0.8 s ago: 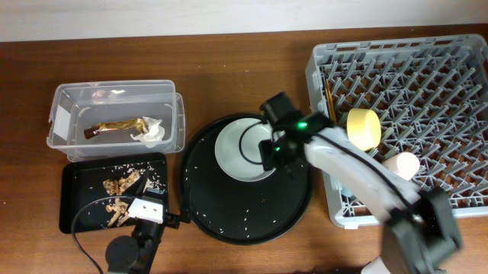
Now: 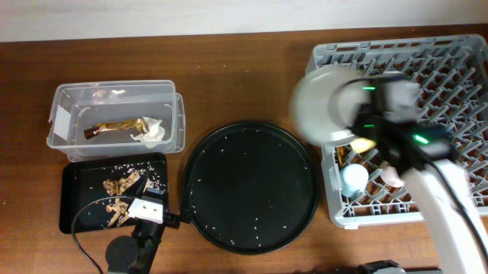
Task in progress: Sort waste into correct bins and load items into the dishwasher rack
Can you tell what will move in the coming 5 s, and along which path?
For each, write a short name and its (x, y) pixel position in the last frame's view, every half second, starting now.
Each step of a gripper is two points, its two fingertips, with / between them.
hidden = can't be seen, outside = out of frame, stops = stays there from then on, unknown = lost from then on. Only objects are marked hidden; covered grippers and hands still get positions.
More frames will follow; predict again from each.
pale grey plate: (329, 105) (470, 92) (450, 81) (431, 88) (414, 89) stops
robot's right gripper: (372, 119)/(372, 119) (478, 115)/(478, 115) (465, 76)/(465, 76) (444, 81)/(445, 81) (406, 71)/(439, 65) (345, 169)/(396, 150) (355, 158)/(402, 153) (327, 171)/(362, 164) stops

